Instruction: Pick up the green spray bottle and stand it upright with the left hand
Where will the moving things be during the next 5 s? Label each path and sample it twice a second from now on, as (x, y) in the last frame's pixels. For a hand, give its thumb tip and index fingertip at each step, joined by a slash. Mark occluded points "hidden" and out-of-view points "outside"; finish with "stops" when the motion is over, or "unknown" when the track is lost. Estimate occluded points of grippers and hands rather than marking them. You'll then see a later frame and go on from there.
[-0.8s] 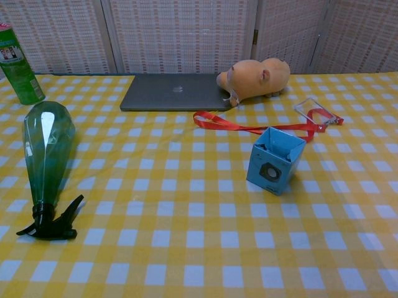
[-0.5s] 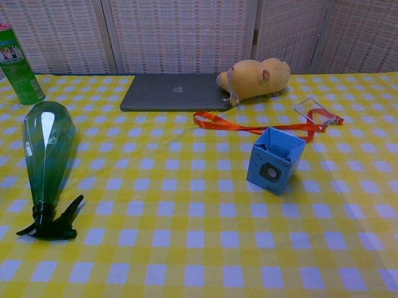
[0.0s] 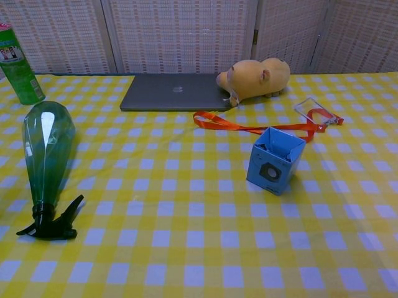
green spray bottle: (49, 163) (49, 163) (59, 160) (69, 155) (77, 144) (75, 145) (75, 145) (75, 145) (79, 141) (82, 135) (85, 109)
left robot hand: outside (9, 207)/(55, 143) (45, 201)/(82, 137) (80, 188)/(107, 125) (106, 158)/(121, 97) (97, 157)/(120, 98) (82, 160)/(109, 115) (88, 168)/(114, 136) (93, 167)/(113, 143) (97, 161)/(110, 144) (93, 124)/(101, 100)

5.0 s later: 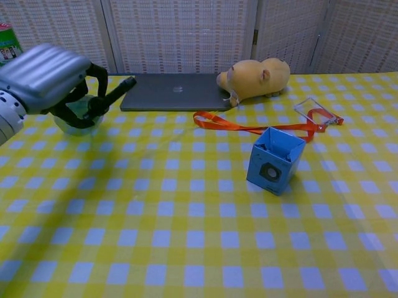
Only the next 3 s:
green spray bottle: (85, 109) (55, 74) (43, 104) (52, 106) (61, 101) (65, 101) (70, 99)
left robot hand: (93, 124)/(101, 100) (41, 57)/(38, 22) (20, 65)/(22, 36) (29, 73)/(30, 44) (44, 79)/(41, 47) (46, 77)/(41, 35) (44, 72)/(36, 18)

